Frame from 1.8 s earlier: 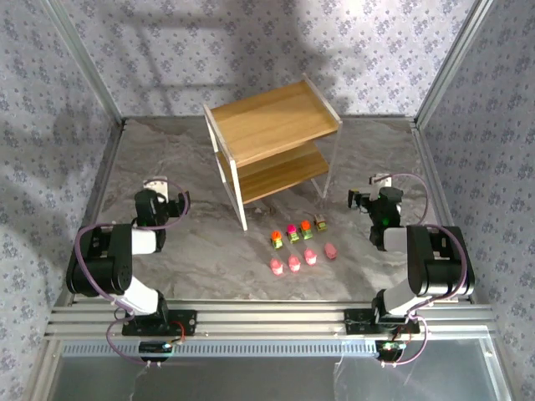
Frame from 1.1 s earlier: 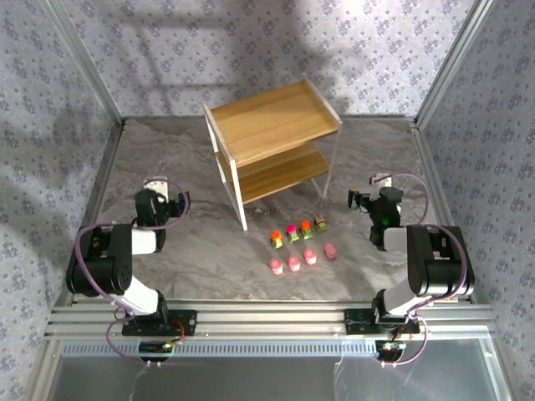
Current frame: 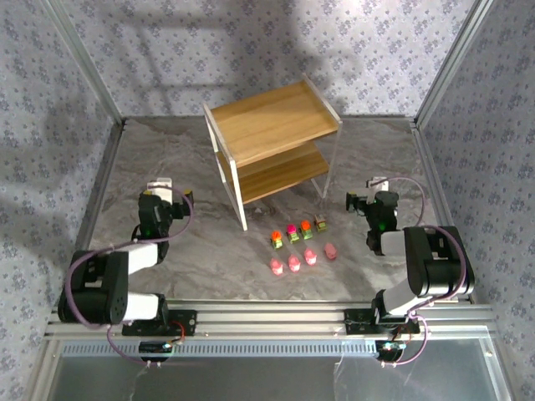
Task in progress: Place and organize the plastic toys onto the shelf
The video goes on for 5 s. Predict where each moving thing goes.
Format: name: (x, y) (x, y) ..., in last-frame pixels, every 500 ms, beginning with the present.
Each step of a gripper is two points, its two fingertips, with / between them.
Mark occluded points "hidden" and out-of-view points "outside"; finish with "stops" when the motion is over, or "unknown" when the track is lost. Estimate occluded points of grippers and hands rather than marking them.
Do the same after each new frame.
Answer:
robot's left gripper: (156, 191)/(186, 191) (148, 193)/(180, 188) (177, 201)/(208, 202) (195, 216)/(223, 220) (210, 225)/(234, 232) stops
robot's right gripper: (354, 192)/(383, 193) (368, 187)/(399, 194) (387, 191)/(416, 209) (348, 213)/(383, 218) (326, 245)/(357, 243) (326, 257)/(348, 256) (324, 258)/(343, 258) (325, 257)/(341, 257) stops

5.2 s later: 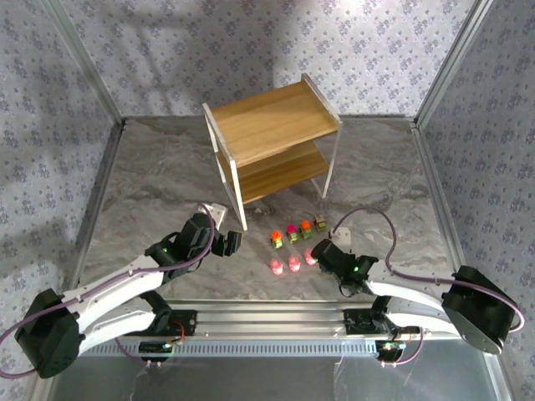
robot's right gripper: (325, 253)/(338, 253) (326, 252)/(336, 252) (329, 253)/(336, 253) (325, 242)/(332, 242) (318, 220)/(326, 220) (318, 196)/(325, 196) (310, 180)/(318, 181) (307, 174)/(314, 175) (306, 172)/(314, 172) (309, 166)/(316, 166) (307, 167)/(315, 168)

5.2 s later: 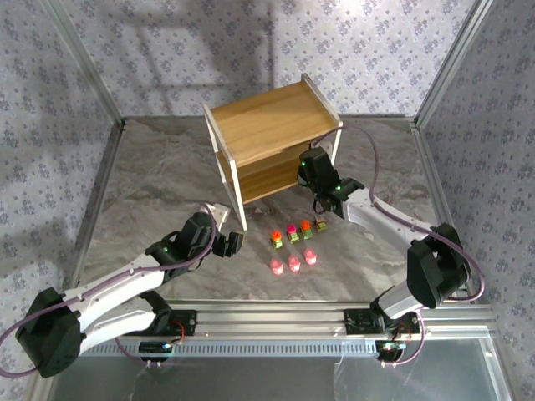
robot's left gripper: (216, 226)/(239, 234) (216, 226)/(239, 234) (216, 226)/(239, 234) (216, 226)/(239, 234) (216, 226)/(239, 234) (216, 226)/(239, 234) (219, 227)/(241, 236) (231, 237)/(251, 248) (245, 247)/(263, 263) stops
robot's right gripper: (307, 167)/(314, 168) (306, 166)/(315, 167) (304, 167)/(316, 168) (303, 167)/(316, 168) (305, 169)/(319, 170) (310, 188)/(324, 188) (306, 227)/(320, 225) (309, 252)/(322, 249) (312, 260)/(325, 257) (314, 262)/(326, 260) (308, 261)/(320, 259)

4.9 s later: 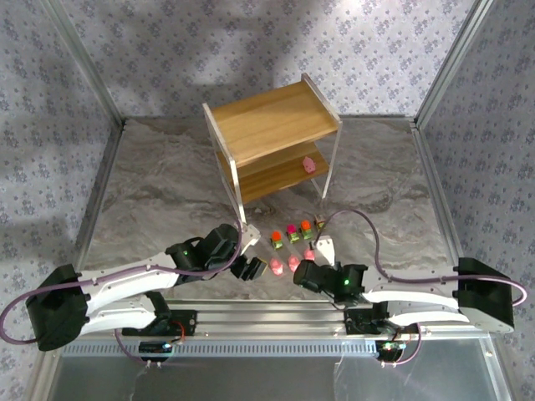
robot's right gripper: (309, 262)/(321, 260) (308, 260)/(321, 258) (306, 259)/(320, 257) (307, 259)/(321, 257) (308, 256)/(321, 255) (304, 255)/(317, 254) (304, 253)/(318, 252) (304, 252)/(316, 252) (306, 252)/(316, 252) (306, 251)/(315, 251) (307, 247)/(316, 247)

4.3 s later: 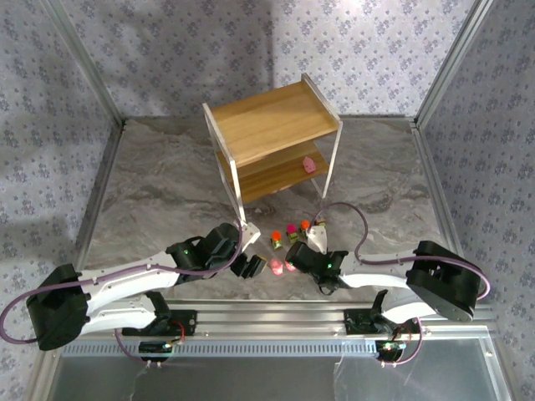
robot's right gripper: (306, 252)/(316, 252) (307, 249)/(315, 249) (306, 244)/(314, 243) (307, 233)/(315, 232) (306, 211)/(314, 210) (301, 195)/(309, 193) (297, 181)/(306, 180) (294, 175)/(302, 174) (290, 173)/(299, 172) stops

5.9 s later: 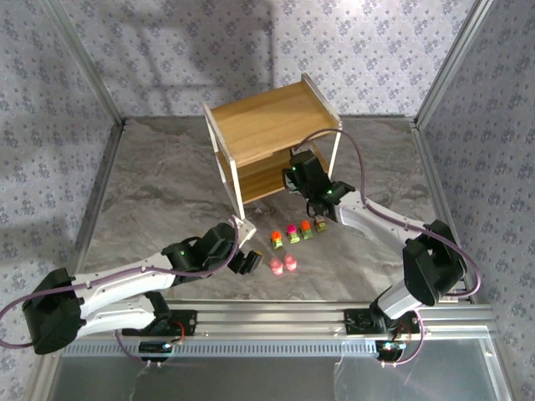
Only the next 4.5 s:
robot's right gripper: (289, 171)/(302, 169) (291, 173)/(304, 171) (296, 184)/(311, 182) (298, 215)/(315, 211) (294, 248)/(311, 243) (291, 266)/(312, 259) (289, 270)/(308, 264) (287, 268)/(306, 263) stops

